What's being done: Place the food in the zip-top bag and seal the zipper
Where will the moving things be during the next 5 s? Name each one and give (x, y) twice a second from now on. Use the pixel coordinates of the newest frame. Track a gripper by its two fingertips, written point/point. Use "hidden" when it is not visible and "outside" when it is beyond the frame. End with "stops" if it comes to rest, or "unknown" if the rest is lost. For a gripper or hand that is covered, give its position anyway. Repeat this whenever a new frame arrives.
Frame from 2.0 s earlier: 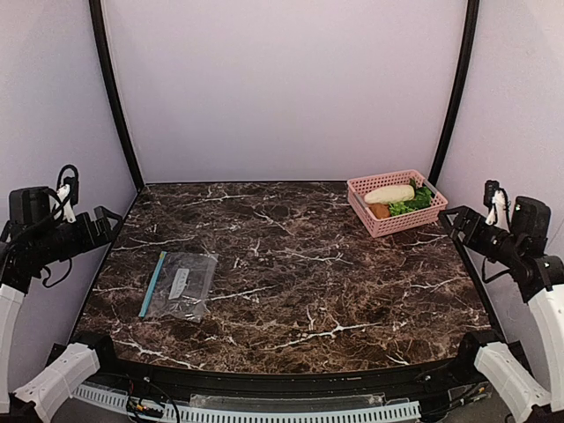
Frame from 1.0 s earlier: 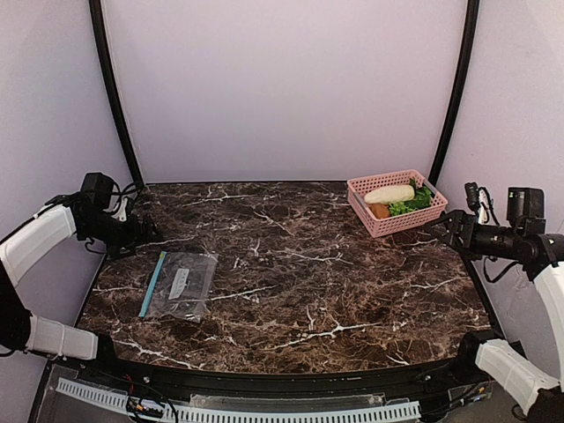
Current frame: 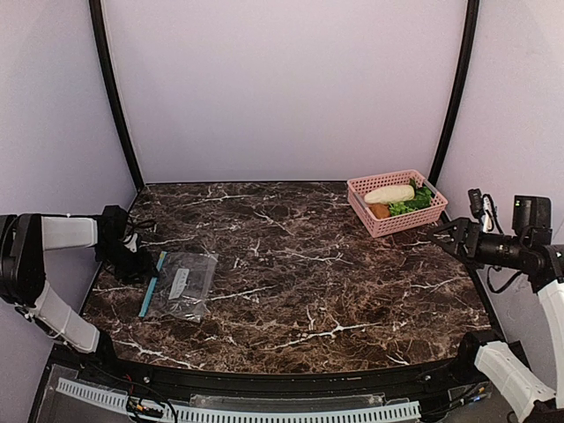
clear zip-top bag: (180, 286) (180, 286) (181, 285) (187, 284) (194, 282) (213, 283) (234, 302) (265, 340) stops
left gripper: (158, 271)/(154, 277) (158, 272)/(155, 278) (159, 273)/(157, 278) (163, 274)/(161, 279) (167, 272)/(166, 276) (196, 261)/(195, 264) (237, 269)/(235, 272) (263, 291)/(261, 295) (262, 351)/(255, 359) (247, 349)/(236, 362) (240, 330)/(227, 343)
right gripper: (426, 234)/(427, 237) (425, 237)/(426, 240) (423, 240)/(424, 243) (423, 241)/(423, 244) (422, 241)/(423, 245) (412, 241)/(413, 244) (394, 239)/(394, 243) (345, 263)/(346, 266) (340, 277)/(341, 280) (346, 285)/(347, 288) (345, 287)/(346, 291)

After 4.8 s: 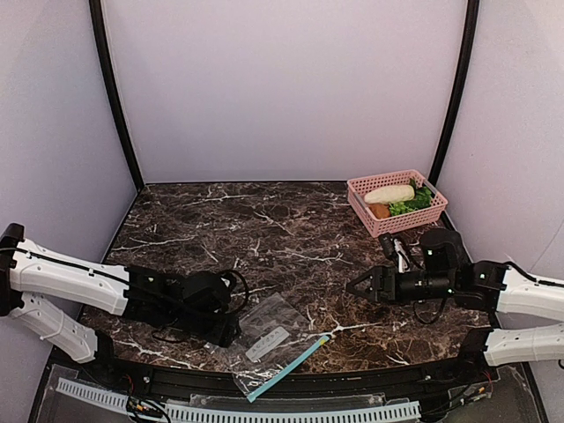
clear zip-top bag: (266, 344) (266, 344) (270, 345) (279, 345) (280, 322) (280, 282) (289, 248) (297, 235) (301, 233) (305, 227) (308, 229)
left gripper: (240, 333)/(227, 346) (240, 327)/(228, 338) (242, 327)/(235, 335) (247, 325)/(242, 330) (257, 304)/(255, 307) (268, 265)/(267, 268) (278, 225)/(277, 227) (287, 207)/(286, 210) (292, 203)/(291, 206) (282, 199)/(281, 202) (272, 211)/(272, 213)
right gripper: (345, 286)/(346, 290) (344, 289)/(345, 293) (344, 291)/(345, 295) (343, 292)/(344, 295) (341, 291)/(342, 295) (337, 288)/(338, 291) (326, 282)/(327, 285) (317, 273)/(318, 277) (314, 264)/(315, 267) (324, 256)/(325, 259) (334, 253)/(335, 256)

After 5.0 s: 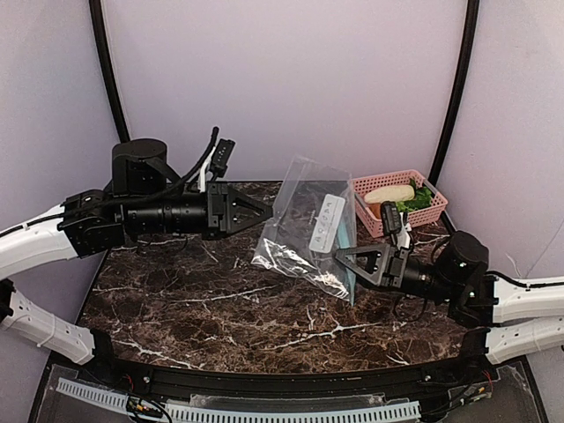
clear zip-top bag: (308, 229) (301, 246) (288, 264) (269, 279) (264, 282) (266, 287) (268, 277) (265, 258) (269, 260) stops
left gripper: (272, 211)/(271, 213) (272, 226)/(271, 230) (279, 240)/(278, 243) (290, 250)/(289, 254) (280, 256)/(278, 260) (275, 256)/(274, 259) (267, 255)/(265, 258) (257, 246)/(256, 249) stops
right gripper: (334, 253)/(335, 256) (323, 268)/(324, 271) (306, 282)/(307, 286) (284, 294)/(285, 297) (278, 298)/(279, 301) (276, 300)/(278, 304) (279, 297)/(280, 301) (279, 290)/(280, 294) (276, 285)/(277, 289) (274, 285)/(275, 288) (272, 285)/(273, 288)

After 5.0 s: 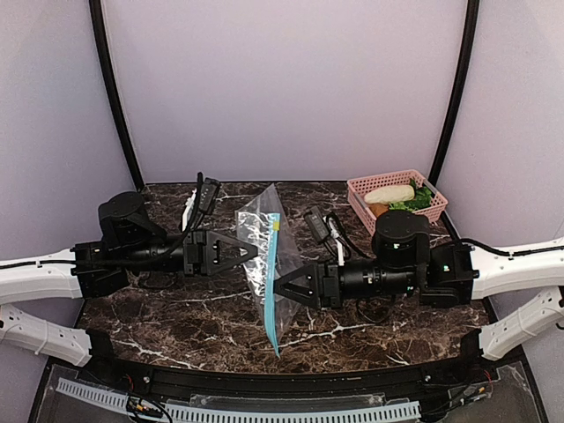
clear zip-top bag: (269, 264) (271, 270) (273, 286) (285, 287) (294, 287) (294, 288) (295, 290) (292, 291) (282, 284) (277, 281) (275, 284)
left gripper: (258, 249)/(257, 253) (260, 254)/(259, 256) (253, 260)/(252, 263) (272, 273)/(271, 277) (289, 285)/(287, 290) (292, 289)/(290, 293) (285, 284)/(284, 287) (278, 279)/(276, 283) (261, 276)/(260, 279) (254, 279)/(253, 283) (260, 279)/(260, 282)
right gripper: (271, 285)/(272, 288) (271, 282)/(271, 290) (277, 276)/(278, 279) (284, 277)/(285, 280) (290, 278)/(291, 281) (290, 278)/(291, 281) (289, 278)/(290, 281) (288, 278)/(289, 282) (295, 280)/(296, 284) (299, 286)/(300, 290) (287, 281)/(288, 288)

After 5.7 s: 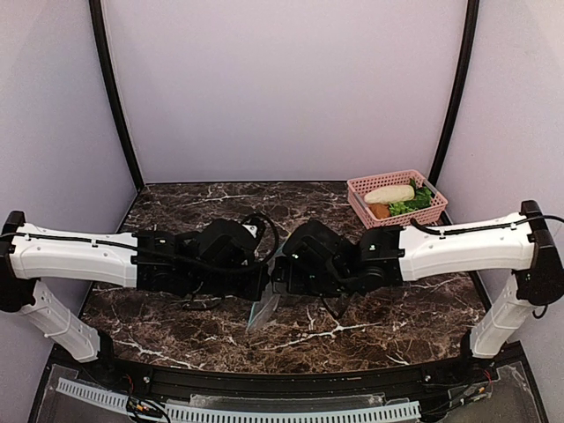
clear zip-top bag: (272, 287) (274, 286) (274, 286) (273, 285) (266, 279) (237, 256) (211, 245) (206, 244) (206, 246) (208, 258) (215, 280)
pink plastic basket: (396, 204) (396, 204) (396, 204) (396, 204) (396, 204) (396, 204) (396, 204) (391, 212) (385, 224) (383, 235) (383, 235)
white radish: (390, 194) (390, 194) (390, 194) (390, 194) (390, 194) (390, 194) (390, 194) (385, 203) (377, 215) (375, 227) (375, 227)
brown potato: (379, 211) (379, 211) (379, 211) (379, 211) (379, 211) hidden (379, 211) hidden hidden (386, 254) (385, 255)
green leafy vegetable: (411, 204) (411, 204) (411, 204) (411, 204) hidden hidden (411, 204) (408, 210) (404, 218) (405, 227) hidden
left gripper: (269, 278)/(268, 281) (264, 276)/(263, 280) (257, 275)/(256, 278) (251, 271)/(250, 275) (250, 261)/(250, 264) (223, 235)/(222, 238) (200, 224)/(199, 228) (195, 226)/(194, 229) (196, 230)/(195, 233) (199, 244)/(198, 248) (213, 266)/(212, 270)
right gripper: (271, 275)/(273, 286) (278, 280)/(279, 292) (282, 282)/(285, 295) (286, 280)/(290, 293) (290, 262)/(292, 268) (336, 229)/(341, 236) (358, 206)/(367, 212) (362, 218)/(373, 224) (364, 241)/(376, 246) (370, 255)/(384, 259) (370, 248)/(385, 252)

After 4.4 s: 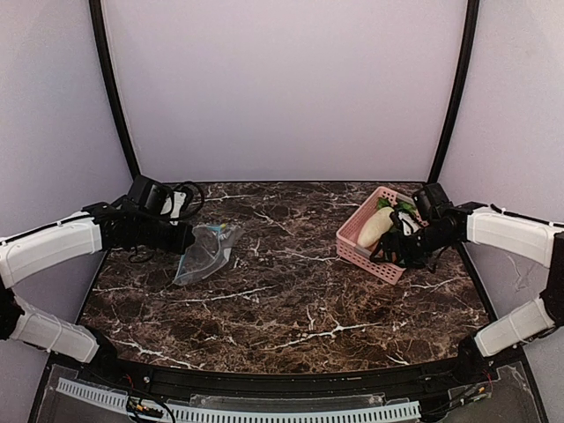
clear zip-top bag: (206, 252) (213, 274) (220, 287) (221, 287) (221, 287) stops
brown potato: (386, 254) (385, 255) (385, 256) (384, 257) (383, 257) (383, 257) (385, 259) (385, 259) (384, 258) (385, 260) (391, 265)
green leafy vegetable: (405, 227) hidden hidden hidden (401, 240) (401, 240) hidden hidden (401, 241) hidden hidden
left gripper: (195, 238)/(194, 241) (209, 260)/(208, 264) (220, 274)/(219, 278) stops
right gripper: (370, 256)/(384, 261) (370, 250)/(385, 254) (371, 248)/(387, 252) (370, 252)/(389, 256) (371, 249)/(390, 253) (374, 235)/(390, 240) (372, 248)/(391, 252) (372, 249)/(391, 254) (375, 240)/(391, 245) (373, 248)/(390, 254) (372, 259)/(388, 265)

